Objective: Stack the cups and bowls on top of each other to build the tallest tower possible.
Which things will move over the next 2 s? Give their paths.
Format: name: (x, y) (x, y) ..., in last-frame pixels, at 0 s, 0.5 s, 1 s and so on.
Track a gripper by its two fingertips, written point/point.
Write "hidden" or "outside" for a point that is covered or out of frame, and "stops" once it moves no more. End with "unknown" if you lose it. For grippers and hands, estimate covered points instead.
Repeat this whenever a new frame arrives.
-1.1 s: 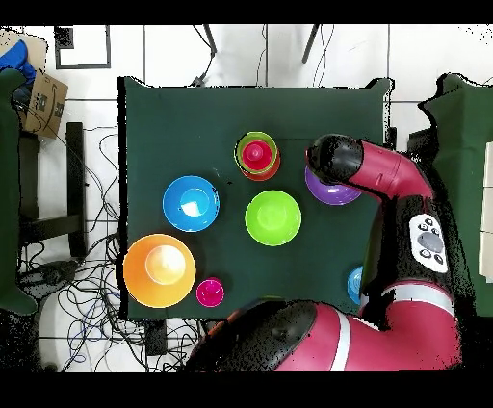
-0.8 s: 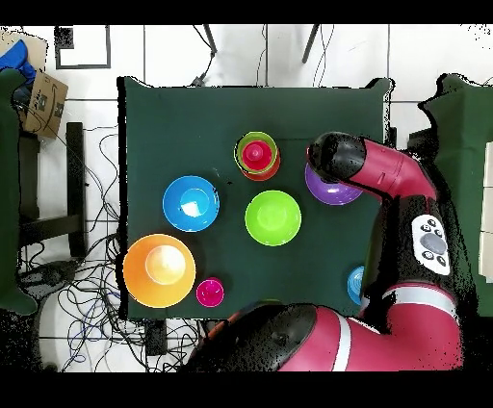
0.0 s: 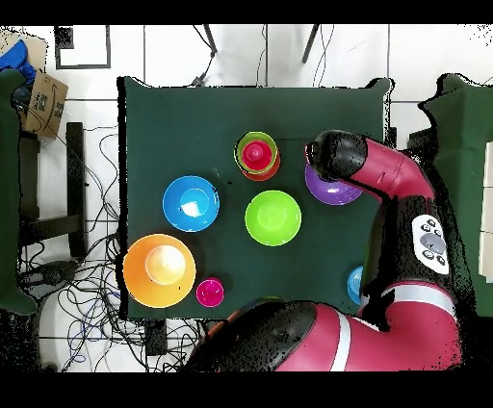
gripper: (319, 149)/(334, 147) (316, 148)/(332, 146) (314, 149)/(329, 147) (307, 163)/(321, 161) (296, 177)/(310, 175)

